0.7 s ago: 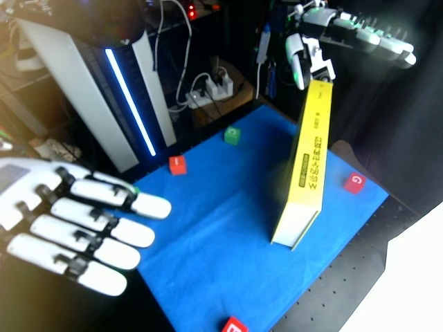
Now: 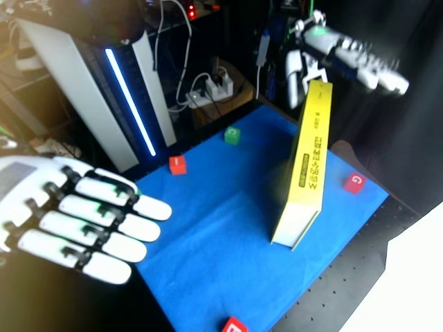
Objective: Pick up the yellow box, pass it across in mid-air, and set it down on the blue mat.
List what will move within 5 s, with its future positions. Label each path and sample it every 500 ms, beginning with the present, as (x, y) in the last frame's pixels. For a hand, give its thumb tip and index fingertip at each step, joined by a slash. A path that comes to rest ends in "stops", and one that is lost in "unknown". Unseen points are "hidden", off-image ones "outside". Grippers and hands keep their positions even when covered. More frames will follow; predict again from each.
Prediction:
yellow box: (303, 166) (288, 165) (273, 164) (253, 161) (244, 161) (250, 168) (243, 184) (218, 204) (194, 221) (193, 223) (192, 225)
left robot hand: (139, 194)/(170, 212) (141, 190)/(175, 196) (142, 186)/(181, 179) (175, 165)/(223, 148) (200, 153)/(248, 165) (205, 147)/(248, 185) (190, 147)/(234, 185) (154, 171)/(187, 215) (122, 198)/(141, 252) (129, 201)/(153, 251) (136, 203)/(164, 251)
right robot hand: (293, 107)/(379, 86) (282, 110)/(345, 105) (272, 114)/(311, 124) (259, 105)/(289, 125) (248, 97)/(275, 121) (247, 102)/(276, 121) (257, 105)/(325, 101) (280, 99)/(376, 80) (302, 93)/(405, 69) (301, 94)/(403, 71) (300, 94)/(402, 73)

